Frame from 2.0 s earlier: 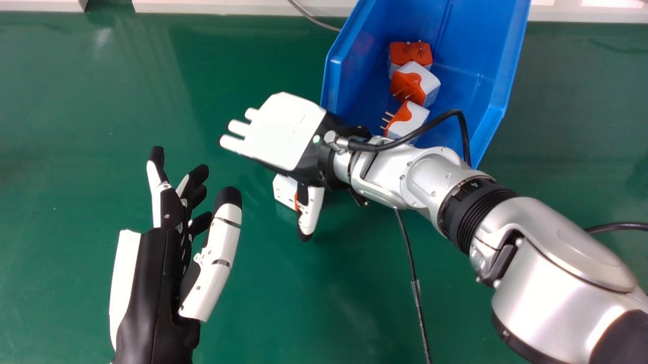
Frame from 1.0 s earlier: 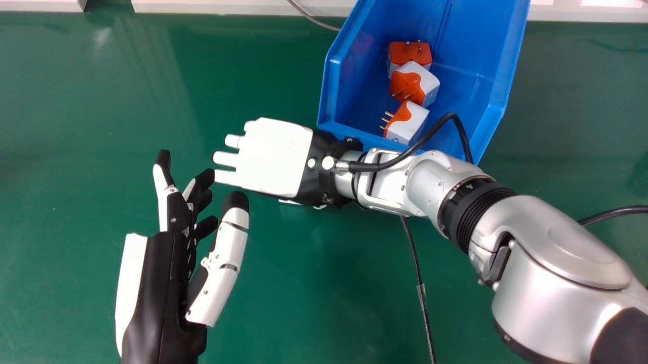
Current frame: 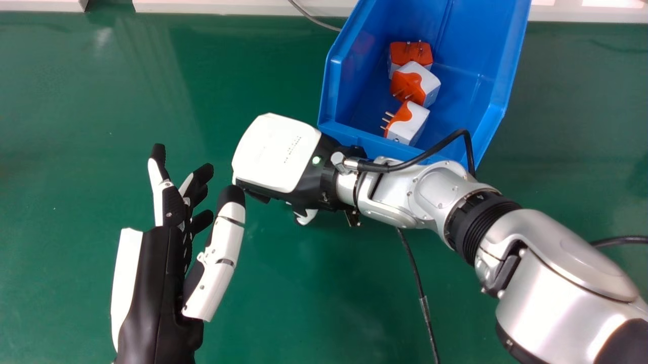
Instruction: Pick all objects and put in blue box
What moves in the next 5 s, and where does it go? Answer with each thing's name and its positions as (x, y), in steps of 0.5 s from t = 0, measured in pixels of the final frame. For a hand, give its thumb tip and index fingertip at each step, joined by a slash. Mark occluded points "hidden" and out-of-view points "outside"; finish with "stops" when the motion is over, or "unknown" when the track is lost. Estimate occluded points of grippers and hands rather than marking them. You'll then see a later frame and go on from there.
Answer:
left robot hand: (233, 190)/(159, 148) (235, 189)/(162, 147) (234, 189)/(161, 148) (226, 191)/(154, 152) (219, 187)/(146, 151) (217, 180)/(145, 147) (224, 178)/(152, 144) (226, 180)/(155, 149) (224, 179)/(152, 147) stops
right robot hand: (301, 220)/(259, 199) (285, 224)/(248, 193) (282, 226)/(251, 187) (298, 223)/(275, 179) (307, 227)/(275, 141) (297, 252)/(280, 134) (293, 255)/(273, 141) (290, 249)/(255, 149) (288, 242)/(263, 161) (286, 240)/(269, 168) (283, 240)/(273, 173)

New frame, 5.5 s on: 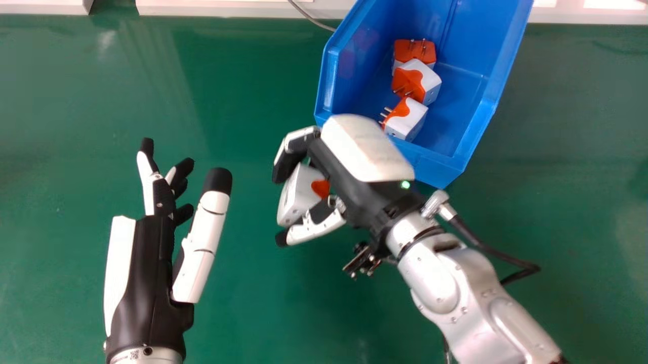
white and orange plug adapter: (305, 196) (339, 121) (373, 47) (416, 61) (422, 81) (432, 94) hidden hidden (437, 106) stops
left robot hand: (220, 173)/(147, 142) (216, 168)/(147, 140) (213, 164)/(147, 138) (215, 166)/(150, 140) (217, 168)/(152, 142) (217, 166)/(153, 139) (216, 164)/(150, 137) (215, 161)/(152, 133) (197, 162)/(139, 136) (181, 163)/(129, 139) (172, 168)/(119, 141)
right robot hand: (280, 240)/(277, 178) (316, 163)/(314, 102) (351, 86)/(351, 25) (390, 100)/(395, 47) (390, 108)/(400, 54) (354, 87)/(399, 17) (327, 72)/(393, 1) (313, 127)/(384, 21) (327, 219)/(378, 122) (372, 229)/(412, 141) (430, 212)/(457, 152)

